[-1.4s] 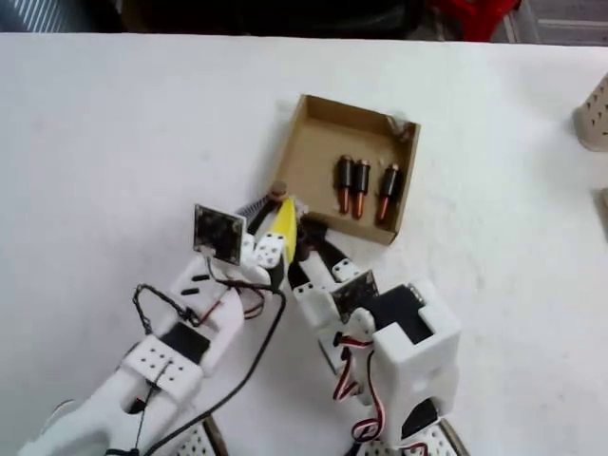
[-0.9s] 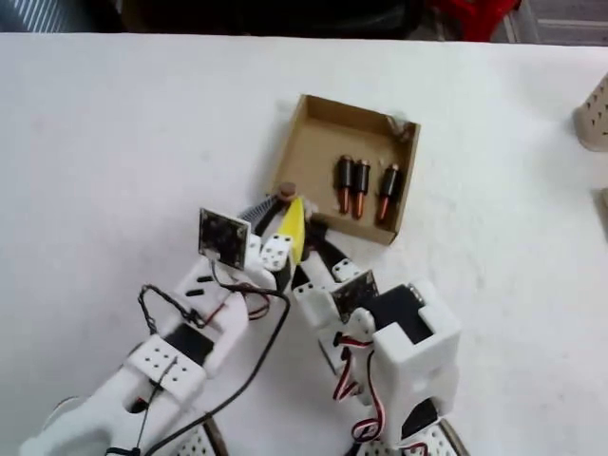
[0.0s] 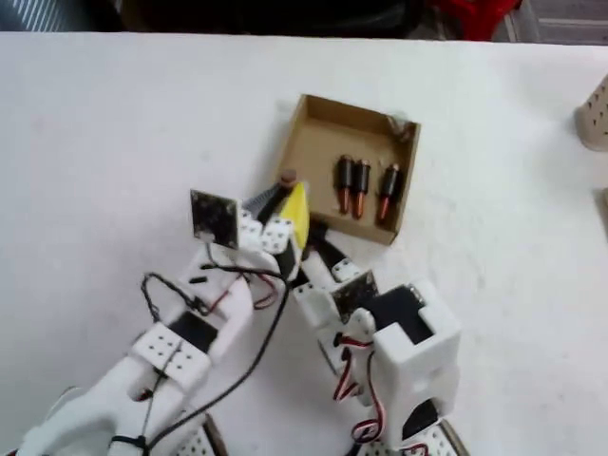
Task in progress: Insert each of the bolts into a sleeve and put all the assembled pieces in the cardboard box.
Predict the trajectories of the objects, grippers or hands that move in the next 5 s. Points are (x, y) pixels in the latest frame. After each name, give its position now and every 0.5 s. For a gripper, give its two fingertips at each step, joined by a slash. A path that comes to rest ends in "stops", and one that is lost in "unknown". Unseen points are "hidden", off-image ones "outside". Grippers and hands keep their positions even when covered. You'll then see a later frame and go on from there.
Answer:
copper bolt: (290, 199) (290, 201) (291, 203) (292, 205) (294, 204) (293, 206) (299, 205) (301, 221) (304, 237) (307, 242) (309, 243)
left gripper: (282, 184)/(302, 183) (282, 187)/(302, 185) (281, 189)/(301, 187) (282, 190)/(302, 189) (284, 189)/(302, 188) (282, 192)/(301, 191) (290, 191)/(308, 191) (293, 207)/(312, 209) (295, 223)/(313, 226) (293, 224)/(322, 239) (289, 223)/(330, 248)

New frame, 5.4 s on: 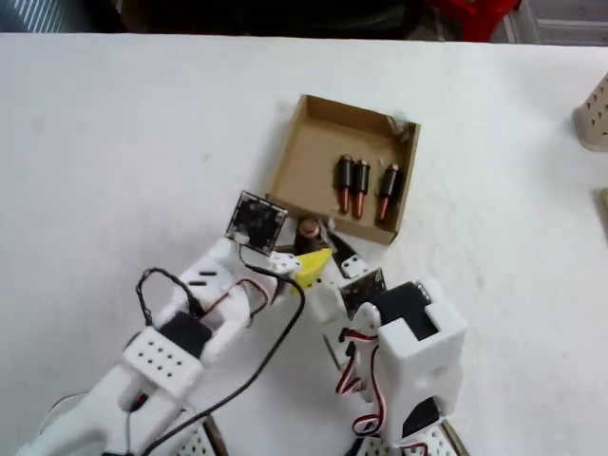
copper bolt: (309, 243) (309, 243) (309, 243) (343, 221) (359, 199) (349, 164) (337, 168) (333, 174) stops
black sleeve: (308, 237) (308, 237) (308, 237) (344, 214) (362, 192) (350, 154) hidden hidden hidden (330, 165) (330, 165)
left gripper: (288, 224)/(331, 250) (224, 196)/(245, 199) (160, 222)/(172, 220) (153, 257)/(164, 257) (156, 263)/(167, 263) stops
right gripper: (298, 233)/(320, 227) (298, 233)/(320, 227) (298, 233)/(320, 227) (332, 209)/(357, 205) (351, 190)/(374, 187) (339, 156)/(362, 151) (325, 159)/(348, 155) (321, 164)/(346, 159) (318, 166)/(347, 162) (302, 203)/(326, 192) (302, 230)/(322, 214)

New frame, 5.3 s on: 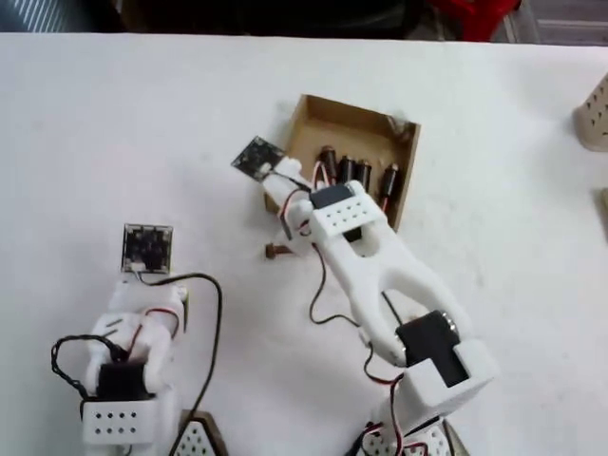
copper bolt: (332, 177) (333, 174) (333, 172) (335, 169) stops
black sleeve: (330, 165) (331, 162) (331, 161) (333, 158) stops
copper bolt: (296, 249) (296, 249) (297, 251) (301, 261) (305, 274) (311, 295) (311, 295) (311, 295) hidden hidden (304, 267)
left gripper: (156, 263)/(167, 263) (156, 263)/(167, 263) (156, 263)/(167, 263) (156, 263)/(167, 263) (156, 263)/(167, 263) (156, 262)/(168, 262) (206, 255)/(217, 255) (239, 245)/(252, 246) (287, 286)/(301, 296) (300, 291)/(315, 305) (280, 261)/(303, 268)
right gripper: (303, 234)/(323, 218) (305, 237)/(320, 217) (307, 239)/(320, 218) (313, 248)/(325, 228) (319, 258)/(331, 240) (355, 264)/(368, 247) (386, 280)/(404, 268) (399, 286)/(418, 276) stops

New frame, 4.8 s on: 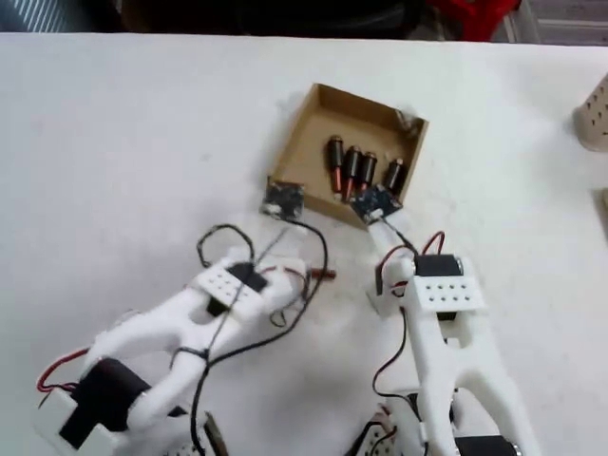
copper bolt: (304, 273) (304, 258) (304, 255) (306, 252) (297, 252) (281, 257) (270, 262) (271, 263) (272, 263) (251, 256) (215, 244)
left gripper: (281, 269)/(299, 276) (278, 249)/(308, 255) (280, 246)/(313, 251) (285, 242)/(319, 245) (281, 240)/(311, 237) (272, 243)/(302, 243) (267, 246)/(300, 254) (266, 244)/(292, 249) (265, 242)/(284, 245) (242, 236)/(259, 237) (205, 227)/(222, 225)
right gripper: (399, 286)/(418, 276) (399, 287)/(418, 277) (399, 287)/(418, 277) (399, 287)/(418, 277) (399, 287)/(418, 277) (399, 287)/(418, 277) (399, 287)/(418, 277) (399, 287)/(418, 277) (399, 287)/(418, 277) (372, 275)/(391, 265) (326, 254)/(346, 243)

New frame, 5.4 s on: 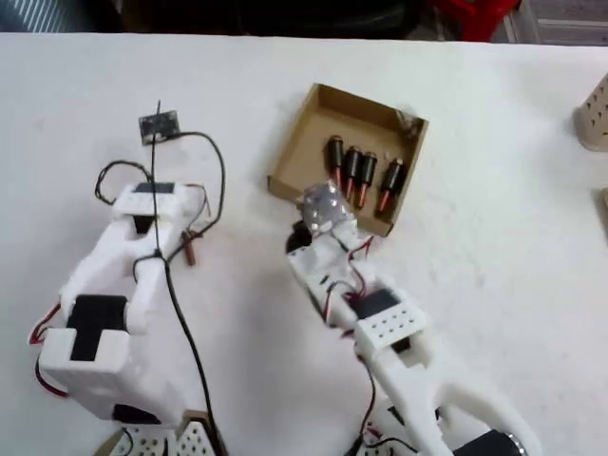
copper bolt: (186, 235) (186, 231) (186, 228) hidden hidden hidden (263, 194) (282, 209) (289, 226) (287, 221) (283, 211)
black sleeve: (302, 234) (287, 218) (272, 202) (280, 219) (289, 235) (295, 248) (295, 248) (295, 248) hidden hidden (293, 249)
left gripper: (176, 219)/(192, 217) (175, 216)/(191, 213) (175, 213)/(191, 210) (182, 204)/(198, 201) (189, 194)/(206, 193) (202, 186)/(220, 185) (240, 179)/(260, 178) (274, 191)/(296, 192) (283, 208)/(303, 211) (279, 204)/(299, 206) (273, 194)/(292, 195)
right gripper: (290, 237)/(311, 226) (275, 219)/(296, 210) (260, 201)/(282, 194) (269, 217)/(290, 209) (277, 233)/(298, 225) (284, 246)/(305, 237) stops

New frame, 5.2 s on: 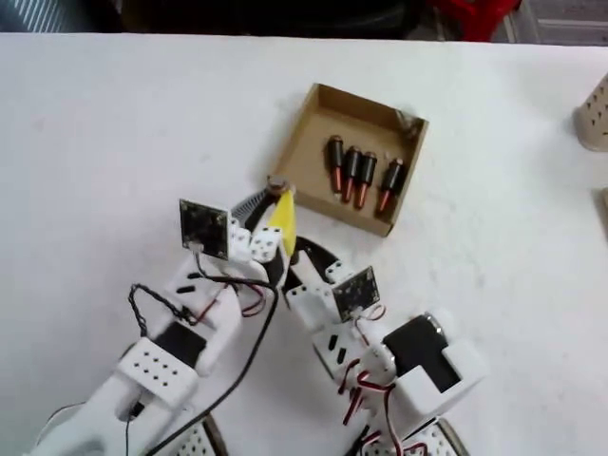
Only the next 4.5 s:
copper bolt: (281, 207) (283, 209) (285, 210) (292, 208) (287, 226) (294, 244) (296, 250) stops
left gripper: (270, 190)/(289, 191) (272, 192)/(291, 192) (275, 193)/(294, 193) (281, 193)/(299, 192) (275, 210)/(294, 212) (282, 227)/(315, 240) (283, 232)/(336, 253) (282, 217)/(329, 239) (258, 187)/(270, 190) (189, 219)/(196, 221)

